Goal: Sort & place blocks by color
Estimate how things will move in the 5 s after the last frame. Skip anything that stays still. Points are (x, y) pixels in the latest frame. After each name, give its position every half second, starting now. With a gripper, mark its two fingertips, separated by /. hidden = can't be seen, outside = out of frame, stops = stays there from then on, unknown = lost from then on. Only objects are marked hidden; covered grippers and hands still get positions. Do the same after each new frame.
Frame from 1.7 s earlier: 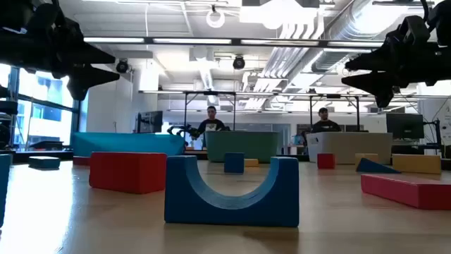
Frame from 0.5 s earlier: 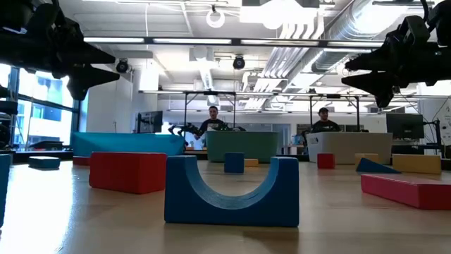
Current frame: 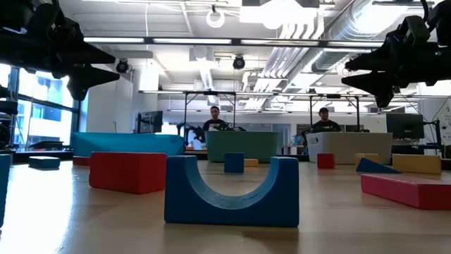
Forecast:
robot's right gripper: (344, 69)/(341, 82) (344, 69)/(341, 82) (345, 69)/(341, 82) (344, 69)/(341, 82) (345, 69)/(341, 82) (344, 69)/(341, 82) (344, 61)/(341, 76) (349, 24)/(348, 40) (349, 12)/(351, 26) (359, 53)/(367, 64) (367, 81)/(375, 89)

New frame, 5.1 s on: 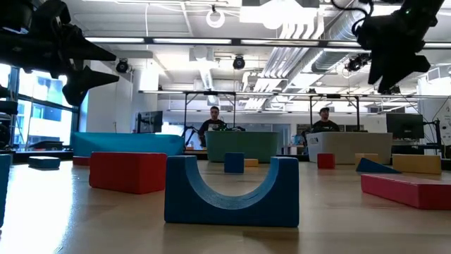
long yellow block: (416, 164) (416, 164) (416, 164) (416, 164) (416, 164) (422, 162) (421, 153) (371, 116) (331, 97) (325, 107) hidden
robot's right gripper: (372, 89)/(381, 95) (391, 116)/(399, 118) (400, 132)/(406, 131) (410, 145)/(414, 142) (416, 159)/(418, 155) (418, 166)/(420, 162) (431, 152)/(433, 150) (361, 114)/(367, 113) (322, 92)/(328, 90) (322, 105)/(327, 104) (331, 134)/(336, 134)

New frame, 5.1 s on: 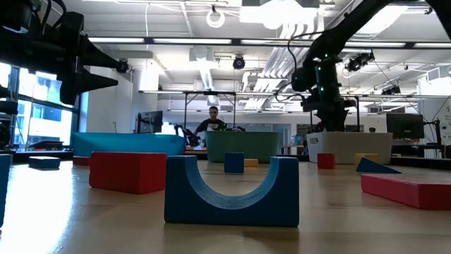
robot's left gripper: (119, 82)/(123, 68) (119, 83)/(123, 67) (120, 77)/(123, 62) (123, 58)/(126, 47) (125, 75)/(123, 71) (125, 102)/(133, 95) (126, 107)/(140, 98) (156, 77)/(164, 61) (169, 46)/(171, 29) (176, 34)/(168, 19) (188, 29)/(172, 11)
robot's right gripper: (334, 138)/(338, 137) (338, 145)/(342, 144) (336, 142)/(343, 140) (319, 117)/(328, 116) (294, 94)/(303, 94) (287, 90)/(295, 91) (286, 90)/(293, 91) (281, 90)/(288, 90) (275, 87)/(283, 88) (270, 85)/(280, 87) (268, 83)/(278, 86)

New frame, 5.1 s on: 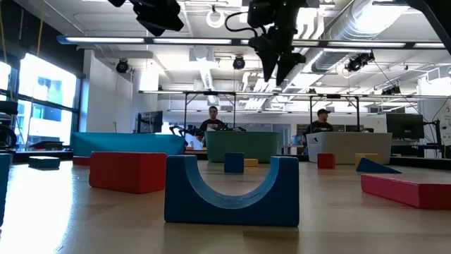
thick red block: (128, 172) (128, 172) (128, 172) (128, 172) (159, 156) (183, 118) (175, 97) (153, 112) hidden hidden hidden
robot's left gripper: (187, 30)/(169, 10) (170, 75)/(137, 55) (159, 143)/(123, 143) (152, 176)/(119, 184) (160, 173)/(149, 175) (188, 120)/(186, 118) (171, 93)/(173, 93) (143, 112)/(147, 112) (136, 132)/(141, 133) (136, 139)/(142, 140) (135, 140)/(146, 140)
robot's right gripper: (267, 83)/(277, 86) (262, 80)/(272, 83) (261, 80)/(271, 83) (261, 80)/(271, 83) (261, 79)/(271, 83) (261, 79)/(271, 83) (260, 79)/(271, 83) (259, 80)/(271, 83) (258, 79)/(267, 82) (260, 79)/(268, 82) (262, 77)/(269, 81)

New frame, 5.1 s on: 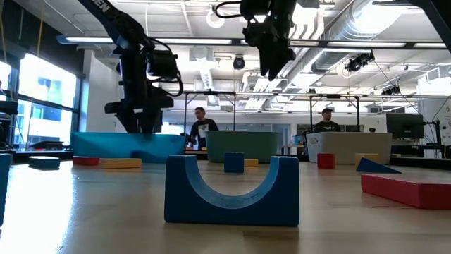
blue triangular block: (374, 167) (374, 167) (374, 167) (374, 167) (374, 167) (374, 167) (374, 167) (374, 167) (374, 165) (348, 148) (299, 122)
robot's left gripper: (135, 139)/(147, 139) (141, 118)/(151, 117) (145, 99)/(153, 95) stops
robot's right gripper: (264, 76)/(271, 81) (276, 83)/(283, 87) (314, 111)/(318, 112) (366, 117)/(362, 115) (377, 115)/(376, 118) (371, 133)/(373, 135) (364, 142)/(368, 144) (368, 165)/(371, 163) (371, 171)/(373, 170) (349, 155)/(353, 155) (279, 105)/(285, 108)

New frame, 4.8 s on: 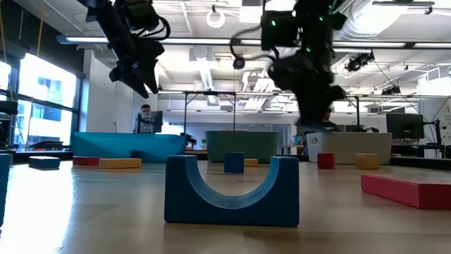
blue triangular block: (311, 126) (282, 116) (252, 106) (246, 126) hidden hidden hidden hidden hidden hidden hidden
robot's left gripper: (147, 97)/(155, 93) (147, 97)/(155, 93) (146, 97)/(156, 93) (147, 97)/(156, 93) (147, 97)/(156, 93) (147, 97)/(156, 93) (145, 98)/(155, 94) (151, 96)/(160, 88) (143, 94)/(149, 84) (137, 98)/(147, 89) (127, 130)/(138, 127)
robot's right gripper: (303, 125)/(309, 127) (252, 87)/(256, 90) (242, 95)/(246, 97) (243, 135)/(247, 135) (245, 139)/(249, 140) (244, 139)/(250, 140) (241, 121)/(249, 123) (237, 105)/(245, 109) (237, 104)/(246, 108) (246, 107)/(253, 110) (246, 107)/(252, 110)

